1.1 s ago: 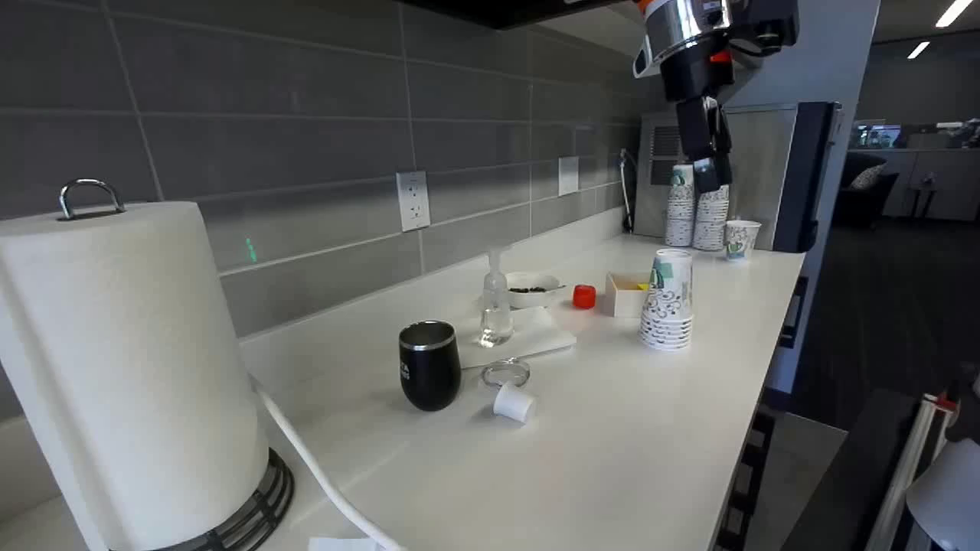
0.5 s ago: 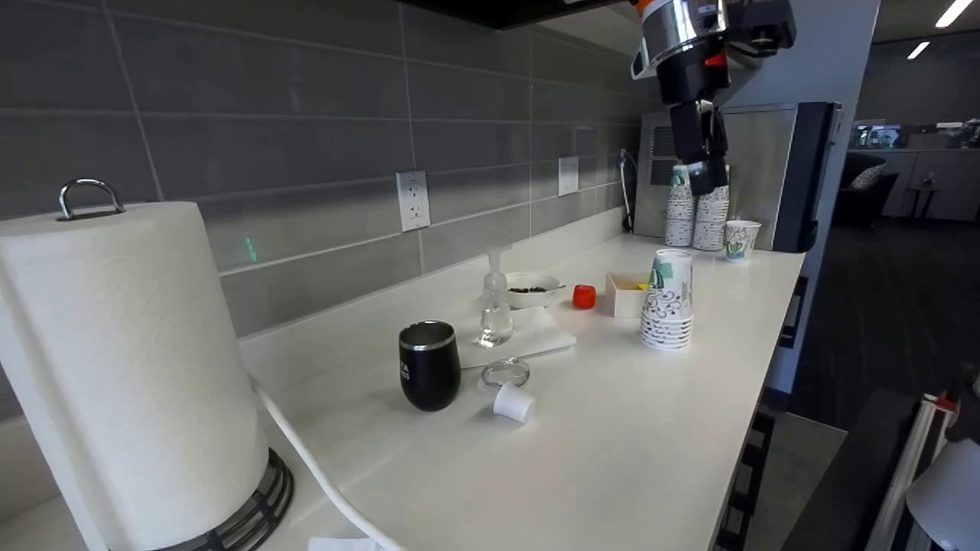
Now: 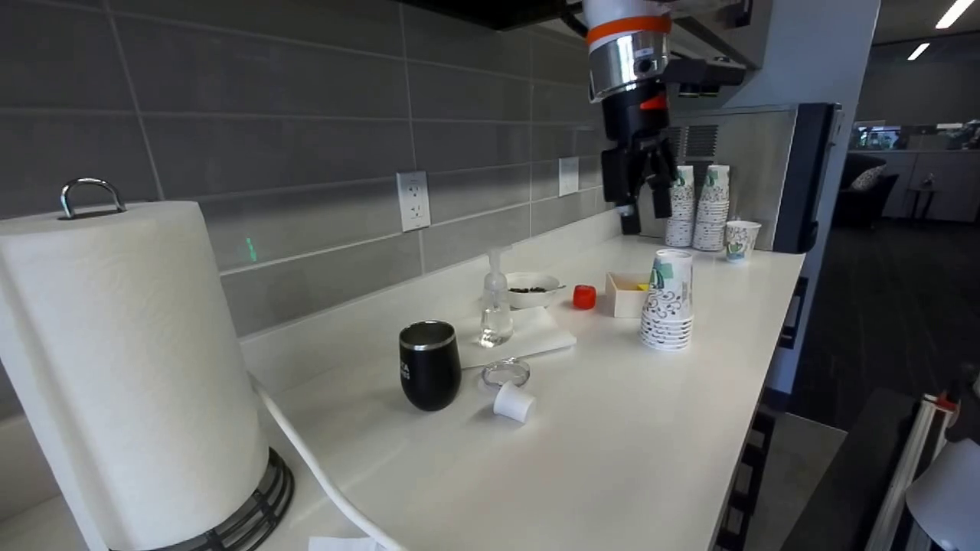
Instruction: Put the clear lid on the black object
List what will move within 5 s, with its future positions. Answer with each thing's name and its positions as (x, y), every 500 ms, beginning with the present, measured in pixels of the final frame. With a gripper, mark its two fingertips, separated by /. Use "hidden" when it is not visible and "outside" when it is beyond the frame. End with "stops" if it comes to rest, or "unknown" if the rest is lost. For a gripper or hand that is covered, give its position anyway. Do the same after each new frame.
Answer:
clear plastic lid: (505, 373) (505, 373) (505, 373) (505, 373) (505, 373) (505, 373) (505, 373) (504, 373) (503, 371) (495, 353) (478, 326)
gripper: (663, 217)/(635, 233) (598, 269)/(554, 287) (578, 306)/(530, 319) (571, 342)/(524, 357) (558, 356)/(510, 370) (541, 359)/(495, 372) (530, 365)/(485, 380) (527, 369)/(482, 385) (521, 369)/(480, 384) (516, 346)/(475, 360) (498, 322)/(455, 334)

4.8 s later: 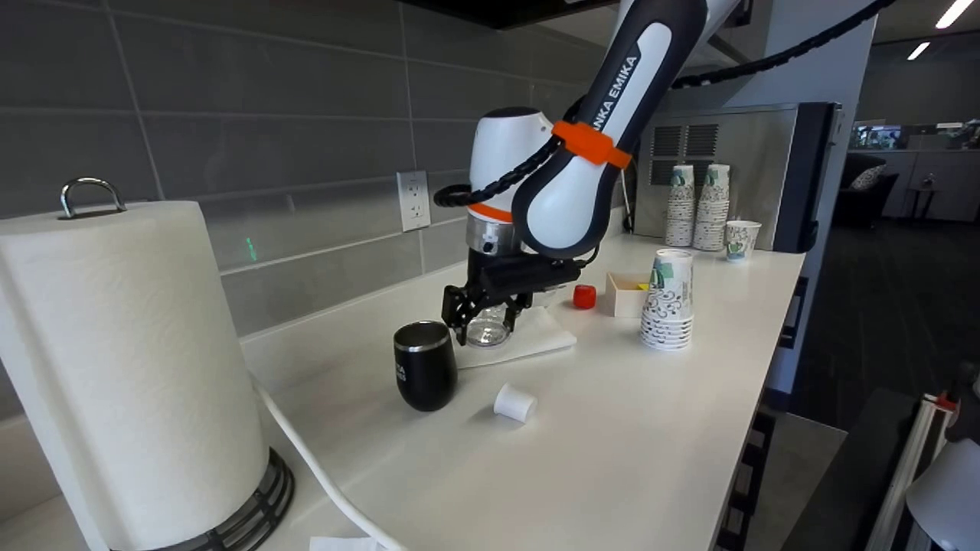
clear plastic lid: (485, 332) (467, 316) (441, 302) (436, 302) (426, 313) (418, 322) stops
gripper: (506, 329)/(463, 341) (488, 313)/(444, 325) (463, 298)/(418, 312) (458, 298)/(414, 312) (449, 313)/(405, 329) (438, 315)/(394, 333) (436, 319)/(393, 339) (438, 319)/(395, 339) (442, 319)/(396, 341) (442, 319)/(396, 341) (436, 314)/(389, 335)

